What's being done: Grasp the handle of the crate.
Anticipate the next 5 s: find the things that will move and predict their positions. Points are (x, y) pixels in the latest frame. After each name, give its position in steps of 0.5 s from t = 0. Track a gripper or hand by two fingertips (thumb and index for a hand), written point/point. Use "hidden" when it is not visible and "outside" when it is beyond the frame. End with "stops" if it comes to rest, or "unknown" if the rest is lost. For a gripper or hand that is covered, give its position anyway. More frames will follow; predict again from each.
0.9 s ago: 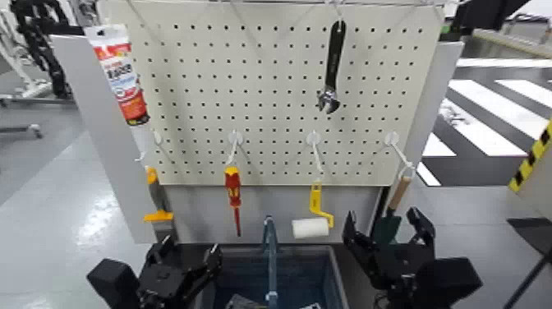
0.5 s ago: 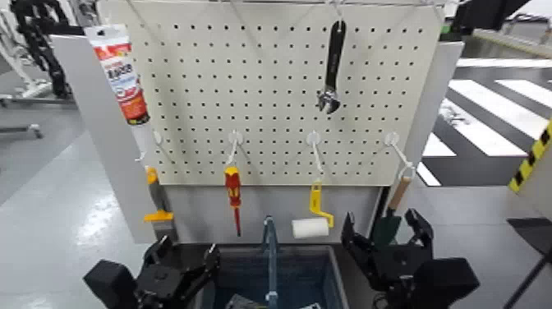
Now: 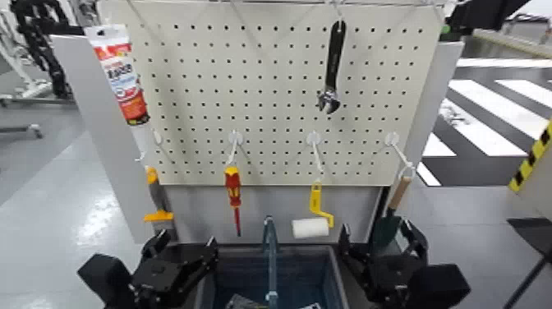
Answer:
blue-gray crate with handle: (272, 281) (272, 281) (272, 281) (272, 281) (272, 281) (272, 281) (272, 281) (275, 283) (280, 287) (285, 290) (290, 290)
left gripper: (164, 230)/(213, 238) (183, 227)/(224, 231) (204, 230)/(235, 228) (224, 239)/(247, 230) (243, 245)/(261, 232) (259, 248)/(272, 231) (276, 249)/(283, 234) (286, 256)/(291, 245) (292, 266)/(297, 260) (298, 275)/(303, 269) (305, 275)/(311, 269)
right gripper: (344, 224)/(405, 221) (343, 236)/(402, 232) (342, 247)/(400, 242) (343, 256)/(401, 250) (348, 263)/(405, 257) (351, 268)/(408, 262) (351, 269)/(409, 264) (351, 269)/(410, 263) (351, 267)/(410, 261) stops
human hand: outside outside outside outside outside outside outside outside outside (510, 161)/(516, 172) (520, 169)/(525, 177)

